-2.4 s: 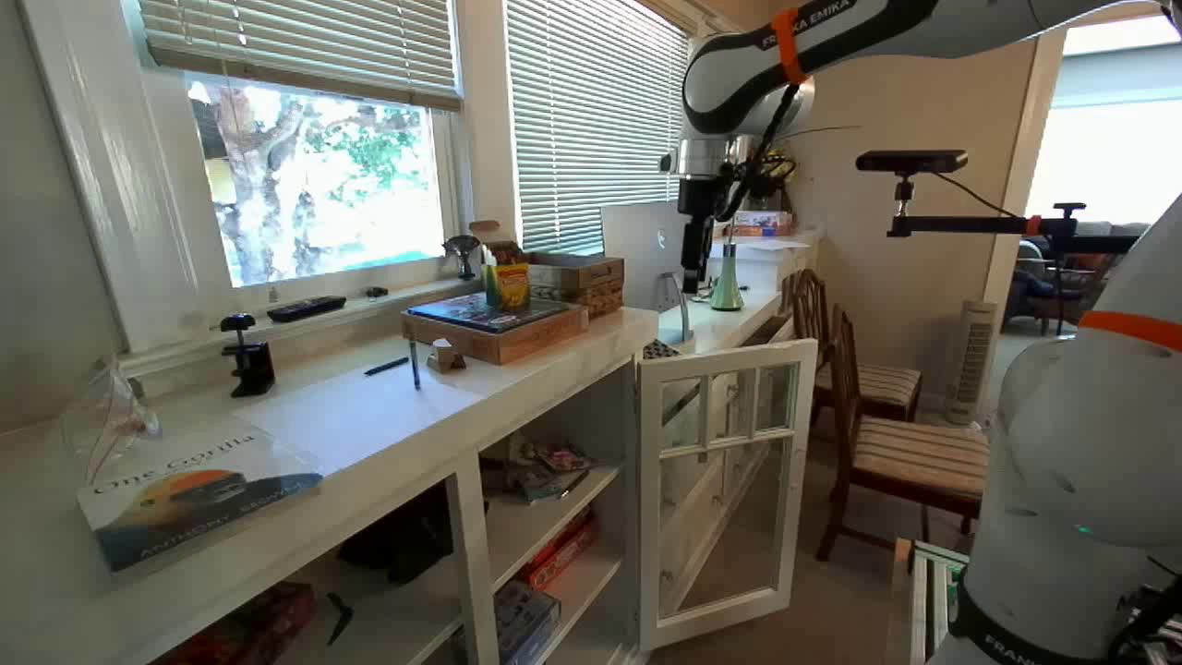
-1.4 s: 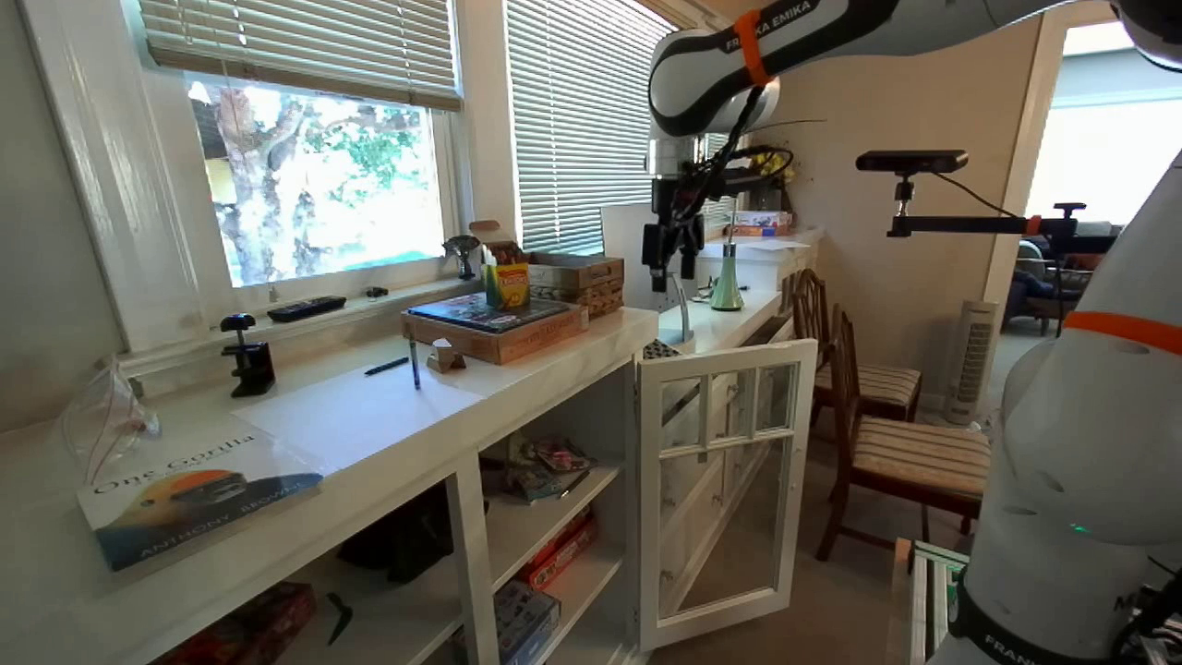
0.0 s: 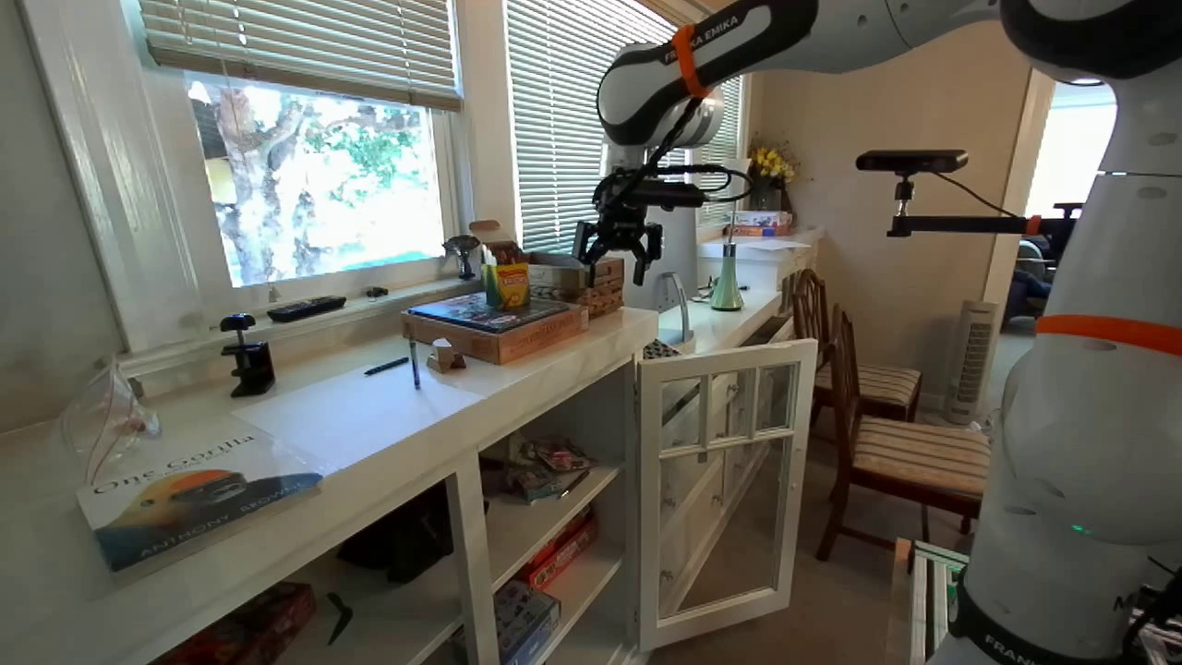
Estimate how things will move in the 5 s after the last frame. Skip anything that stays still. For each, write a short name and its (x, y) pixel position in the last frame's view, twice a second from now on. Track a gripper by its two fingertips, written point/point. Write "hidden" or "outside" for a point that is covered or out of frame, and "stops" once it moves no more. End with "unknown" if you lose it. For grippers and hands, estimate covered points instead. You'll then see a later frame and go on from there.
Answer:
gripper: (637, 285)/(593, 288) (608, 277)/(565, 277) (604, 275)/(561, 275) (608, 274)/(565, 276) (601, 271)/(561, 274) (602, 279)/(562, 283) (587, 265)/(550, 270) (578, 271)/(544, 279) (569, 274)/(537, 284) (563, 272)/(530, 284) (549, 275)/(515, 286)

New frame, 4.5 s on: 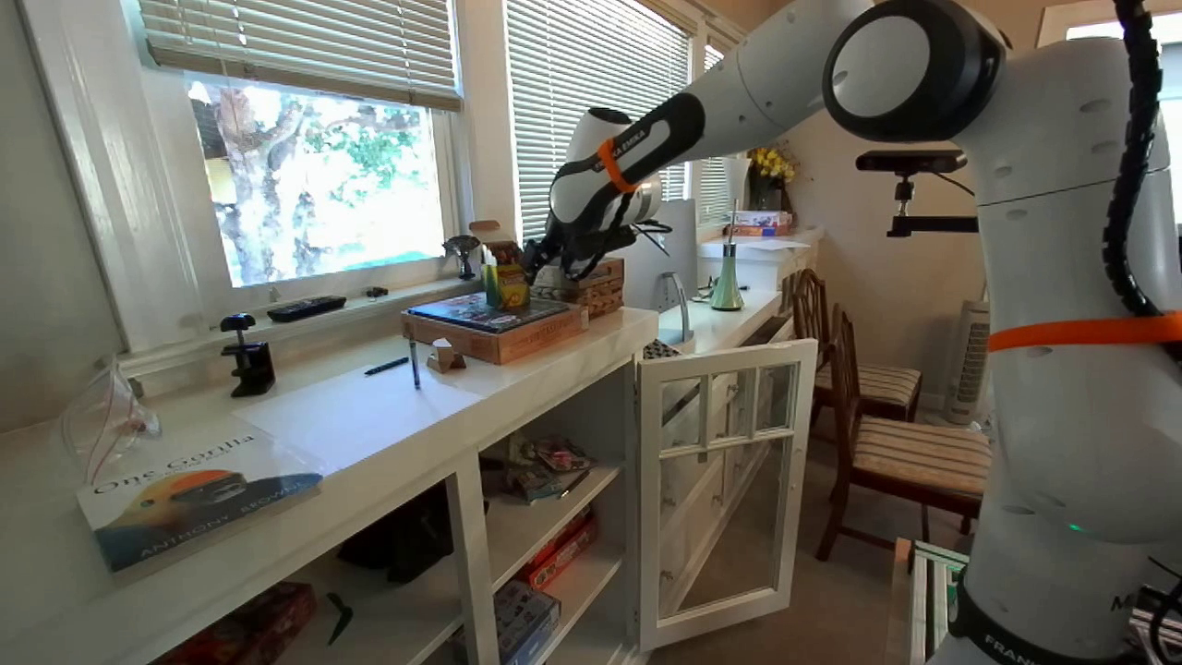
gripper: (562, 272)/(530, 284) (548, 275)/(514, 286) (539, 278)/(505, 289) (535, 279)/(500, 291) (533, 278)/(497, 290) (530, 278)/(494, 290) (532, 263)/(496, 275) (554, 243)/(521, 257) (572, 241)/(538, 253) (568, 248)/(531, 254) (558, 253)/(524, 255)

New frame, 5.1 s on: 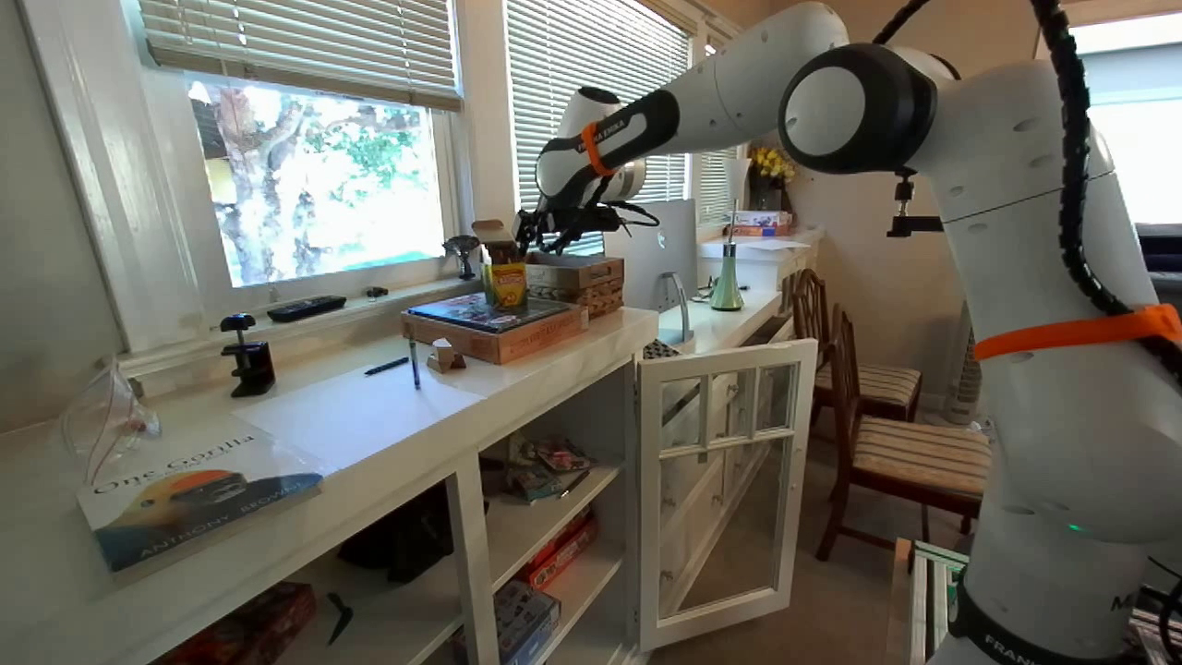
gripper: (557, 253)/(523, 255) (548, 249)/(511, 249) (531, 254)/(510, 254) (522, 254)/(515, 254) (520, 252)/(514, 252) (515, 234)/(509, 234) (518, 231)/(510, 230) (536, 230)/(508, 230) (543, 239)/(513, 238) (546, 239)/(520, 239) (533, 238)/(508, 234)

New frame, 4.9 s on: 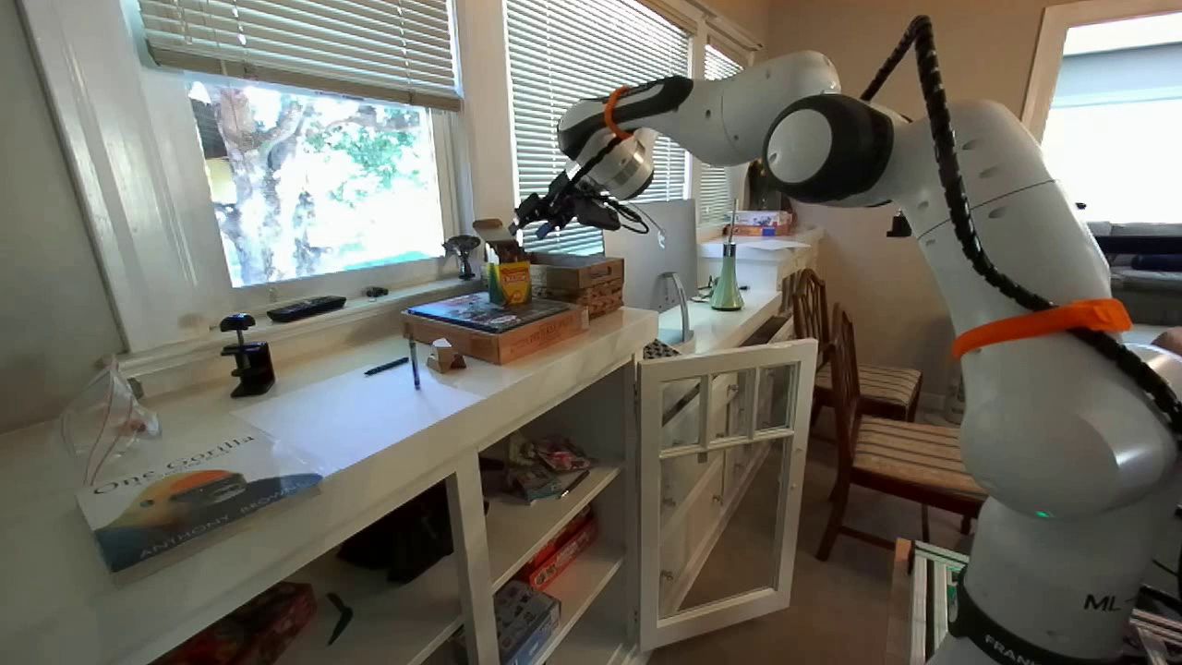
yellow and green crayon box: (508, 272) (508, 271) (504, 268) (486, 264) (486, 263) (488, 252) (490, 241) (494, 234) (505, 241) (522, 255) (540, 275)
gripper: (537, 238)/(512, 236) (522, 241)/(499, 235) (502, 245)/(492, 242) (497, 240)/(497, 240) (490, 234)/(490, 234) (476, 218)/(476, 218) (482, 205)/(482, 205) (489, 203)/(489, 203) (498, 210)/(497, 209) (518, 218)/(517, 218) (534, 239)/(533, 239)

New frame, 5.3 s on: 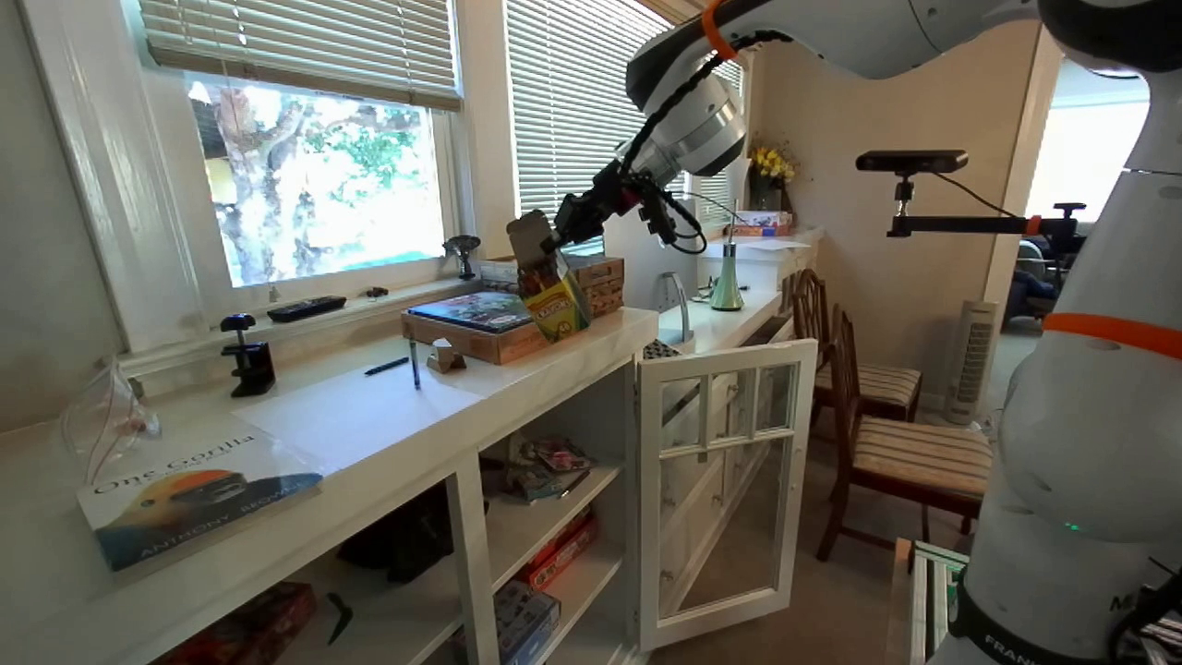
yellow and green crayon box: (550, 288) (570, 310) (584, 334) (601, 366) (619, 393) (625, 404) (626, 409) (626, 410) (625, 428) (621, 441) (618, 450)
gripper: (544, 253)/(544, 253) (561, 276)/(561, 275) (572, 302)/(572, 302) (588, 334)/(588, 334) (603, 365)/(603, 365) (610, 380)/(610, 380) (611, 384)/(611, 385) (611, 385)/(611, 385) (609, 402)/(609, 402) (606, 415)/(605, 415) (604, 427)/(604, 427)

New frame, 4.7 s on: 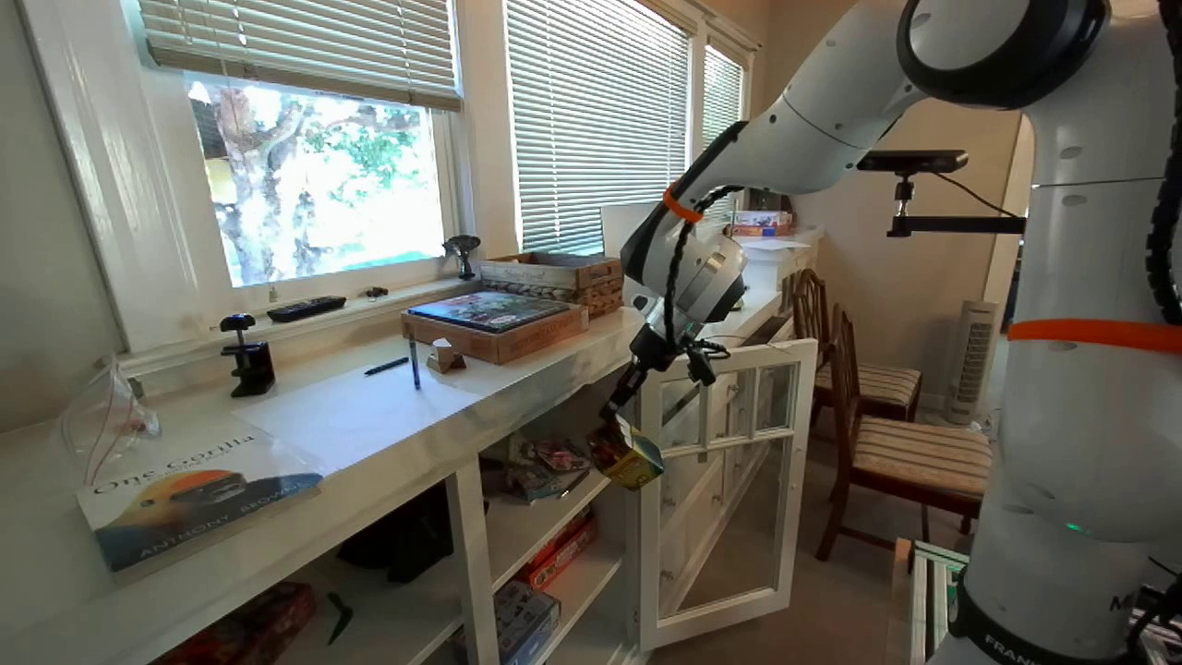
yellow and green crayon box: (619, 445) (617, 455) (615, 465) (613, 471) (612, 472) (601, 474) (581, 474) (564, 477) (553, 485) (548, 490) (540, 493)
gripper: (604, 419)/(604, 420) (603, 433)/(603, 433) (603, 444)/(603, 444) (601, 449)/(601, 449) (601, 450)/(601, 450) (592, 452)/(592, 453) (573, 450)/(573, 450) (560, 451)/(560, 451) (553, 460)/(553, 460) (547, 465)/(547, 465) (540, 469)/(540, 469)

